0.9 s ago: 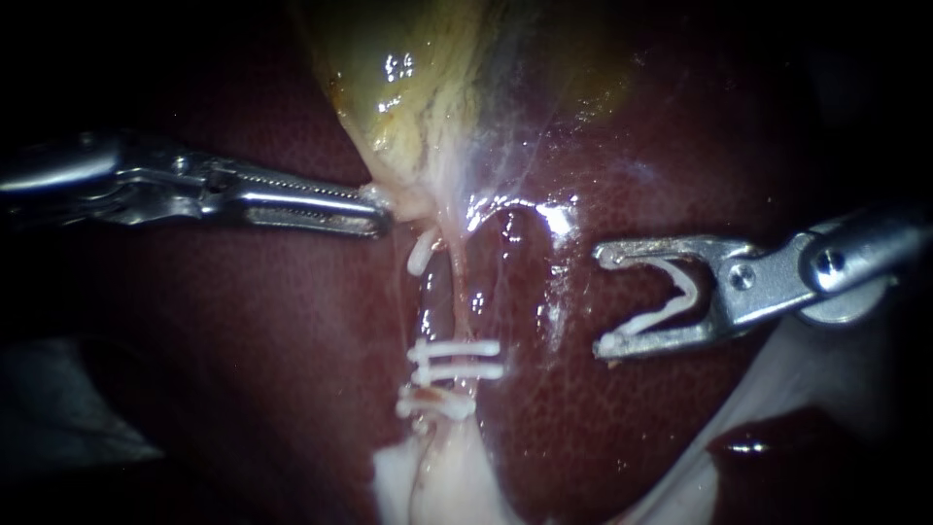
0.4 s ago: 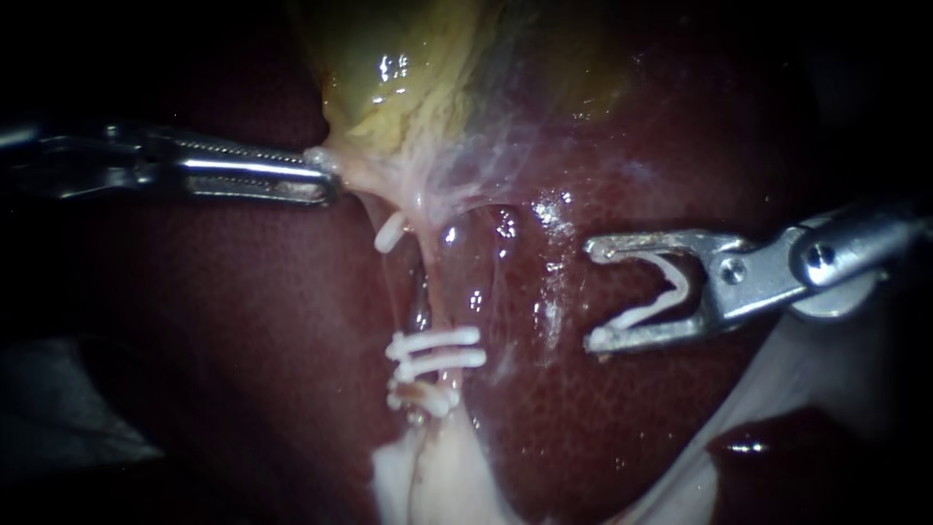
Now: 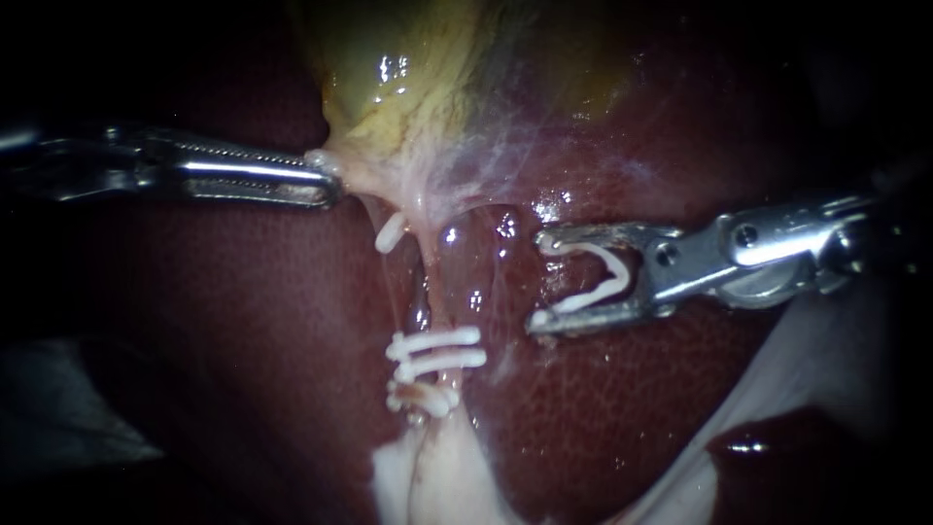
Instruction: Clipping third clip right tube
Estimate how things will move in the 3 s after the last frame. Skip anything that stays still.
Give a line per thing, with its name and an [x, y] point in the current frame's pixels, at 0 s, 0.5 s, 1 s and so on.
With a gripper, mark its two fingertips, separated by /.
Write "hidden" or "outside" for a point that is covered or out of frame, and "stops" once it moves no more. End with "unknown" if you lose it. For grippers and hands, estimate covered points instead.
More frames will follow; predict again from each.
white surgical clip: [590, 281] [516, 274] [450, 284] [426, 281] [434, 279] stops
right gripper: [538, 241]/[531, 325] [471, 246]/[459, 314] [400, 256]/[391, 320] [374, 255]/[368, 315] [380, 253]/[378, 314] [376, 265]/[375, 303] [372, 274]/[372, 295]

